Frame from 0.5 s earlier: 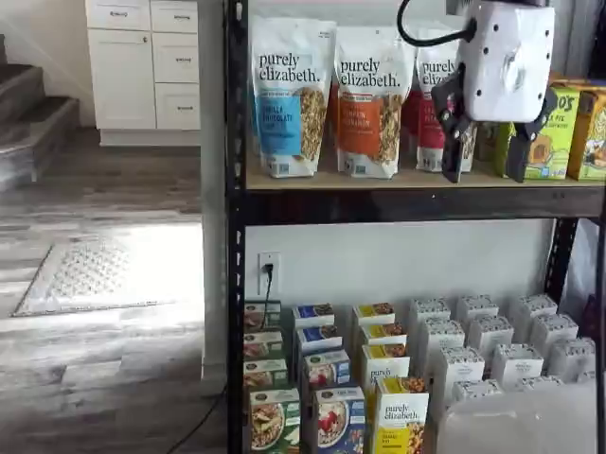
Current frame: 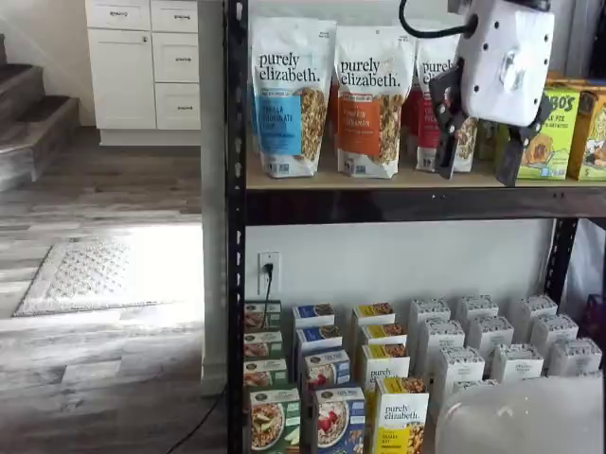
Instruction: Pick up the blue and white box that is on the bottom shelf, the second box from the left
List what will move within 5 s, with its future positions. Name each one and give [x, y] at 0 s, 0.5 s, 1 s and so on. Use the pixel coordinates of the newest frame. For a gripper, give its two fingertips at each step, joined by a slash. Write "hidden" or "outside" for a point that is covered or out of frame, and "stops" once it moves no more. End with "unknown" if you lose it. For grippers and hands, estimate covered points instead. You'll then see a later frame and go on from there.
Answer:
white gripper with black fingers: [445, 178]/[507, 184] [430, 208]/[490, 213] [416, 238]/[472, 242] [398, 272]/[450, 272] [372, 306]/[420, 305] [357, 334]/[405, 333] [348, 359]/[394, 359] [339, 381]/[384, 379] [335, 391]/[379, 389] [333, 400]/[376, 396] [331, 408]/[372, 404]

